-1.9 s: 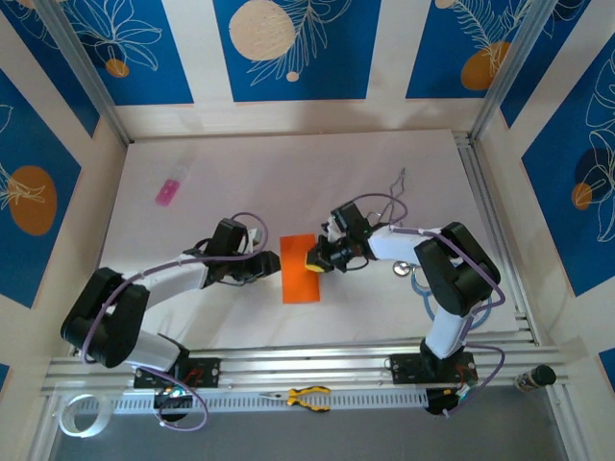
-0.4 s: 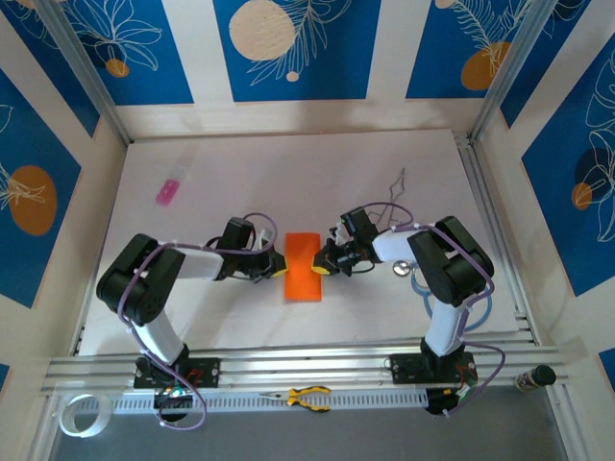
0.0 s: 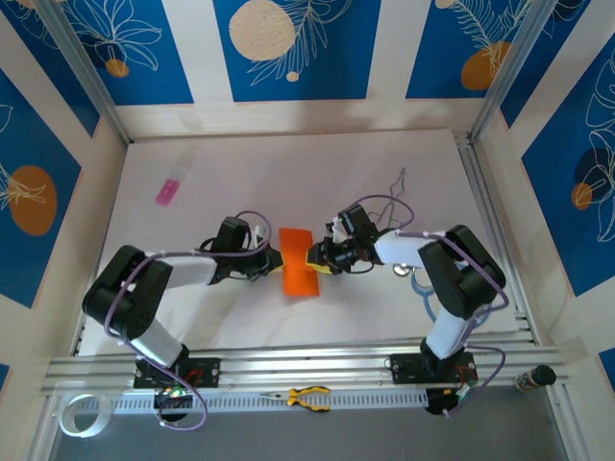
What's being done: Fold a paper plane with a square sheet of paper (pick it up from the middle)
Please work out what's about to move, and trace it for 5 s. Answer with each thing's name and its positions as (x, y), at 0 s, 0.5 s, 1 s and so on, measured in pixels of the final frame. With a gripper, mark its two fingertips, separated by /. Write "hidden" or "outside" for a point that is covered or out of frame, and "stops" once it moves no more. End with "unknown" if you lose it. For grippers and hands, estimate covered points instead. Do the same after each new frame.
robot's left gripper: (285, 264)/(285, 264) (279, 262)/(280, 262) (280, 260)/(280, 260) (280, 261)/(280, 260) (280, 260)/(280, 260) (280, 263)/(280, 263) (280, 263)/(281, 263) (265, 262)/(277, 253) (262, 241)/(271, 238) (290, 236)/(291, 236) (290, 249)/(290, 248)
robot's right gripper: (307, 263)/(315, 267) (294, 266)/(306, 259) (276, 296)/(286, 277) (283, 290)/(292, 273) (289, 286)/(295, 276) (291, 283)/(296, 277) (294, 282)/(294, 282) (294, 277)/(294, 277) (286, 275)/(286, 274) (284, 279)/(284, 279) (290, 279)/(290, 279)

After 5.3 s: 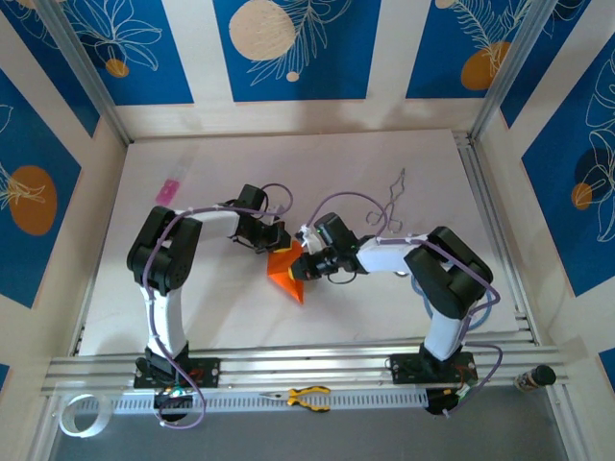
robot's left gripper: (290, 249)/(291, 248) (290, 248)/(290, 248) (289, 249)/(290, 248) (289, 249)/(290, 248) (288, 249)/(289, 249) (287, 249)/(287, 249) (287, 249)/(288, 249) (287, 249)/(288, 249) (287, 249)/(288, 249) (286, 247)/(286, 247) (280, 239)/(284, 238)

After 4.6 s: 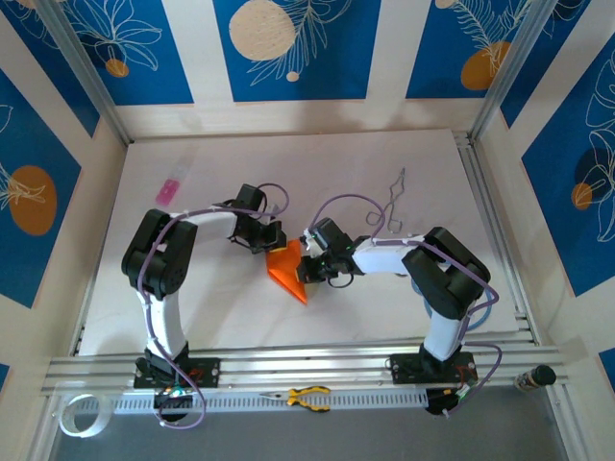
robot's left gripper: (285, 247)/(285, 247) (280, 237)/(280, 237) (281, 273)/(281, 273) (287, 273)/(287, 273) (285, 280)/(285, 279) stops
robot's right gripper: (300, 276)/(301, 276) (301, 276)/(301, 276) (301, 276)/(301, 276) (301, 276)/(301, 276) (301, 276)/(301, 276) (303, 267)/(311, 267) (291, 288)/(291, 288) (288, 292)/(289, 292) (294, 296)/(294, 296) (306, 306)/(306, 306) (298, 290)/(299, 290)

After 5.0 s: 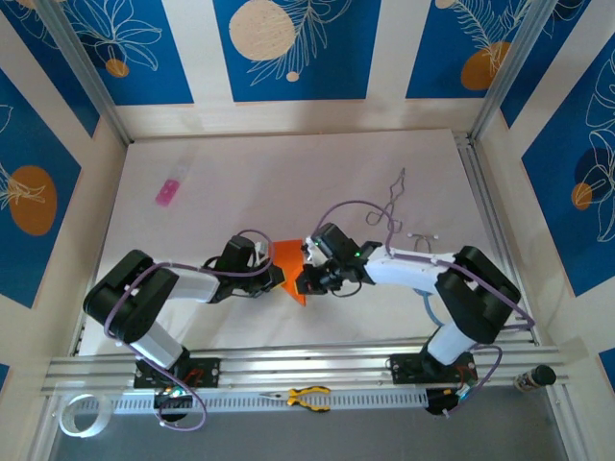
robot's left gripper: (285, 280)/(285, 279) (285, 280)/(286, 279) (284, 276)/(285, 276) (283, 277)/(284, 276) (274, 272)/(275, 272) (269, 261)/(269, 261) (286, 268)/(287, 268) (285, 272)/(286, 272) (285, 272)/(286, 272) (285, 272)/(286, 272) (278, 276)/(279, 276)
robot's right gripper: (299, 290)/(300, 290) (290, 286)/(291, 286) (298, 291)/(298, 291) (298, 291)/(298, 291) (298, 291)/(298, 291) (301, 290)/(301, 290) (303, 290)/(304, 290) (287, 278)/(287, 278) (292, 290)/(293, 290) (311, 305)/(312, 305) (317, 287)/(323, 287)

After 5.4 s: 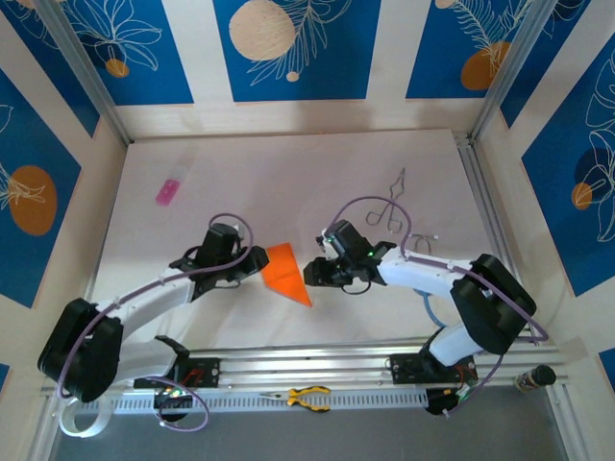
robot's left gripper: (256, 264)/(266, 259) (255, 270)/(266, 263) (257, 269)/(268, 261) (256, 273)/(268, 265) (258, 275)/(269, 266) (265, 270)/(275, 261) (266, 268)/(276, 259) (272, 264)/(276, 260) (270, 254)/(271, 254) (263, 255)/(263, 254) (263, 254)/(264, 253)
robot's right gripper: (307, 279)/(317, 279) (298, 280)/(307, 280) (297, 278)/(306, 278) (297, 281)/(302, 281) (301, 277)/(301, 277) (301, 274)/(301, 274) (301, 271)/(301, 271) (301, 272)/(301, 272) (312, 268)/(317, 269) (305, 277)/(314, 272) (295, 279)/(301, 272)

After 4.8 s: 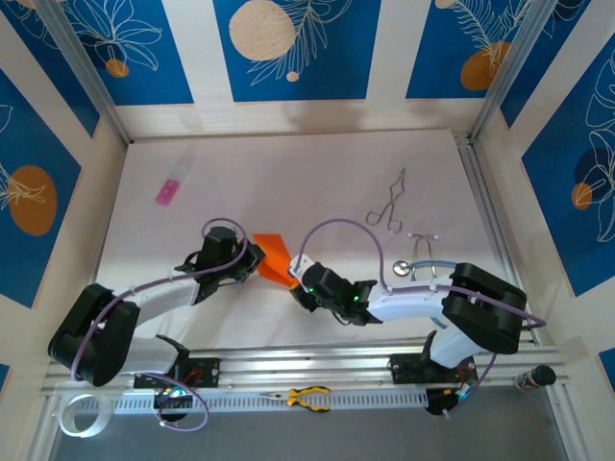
robot's left gripper: (264, 255)/(264, 254) (263, 254)/(264, 253) (263, 254)/(264, 253) (264, 256)/(264, 255) (264, 256)/(264, 255) (263, 257)/(264, 256) (262, 258)/(268, 251) (267, 256)/(267, 256) (267, 256)/(267, 256) (259, 258)/(266, 250) (251, 256)/(258, 248)
robot's right gripper: (297, 285)/(305, 277) (295, 279)/(301, 272) (291, 285)/(295, 277) (289, 282)/(292, 276) (290, 281)/(293, 275) (291, 279)/(292, 277) stops

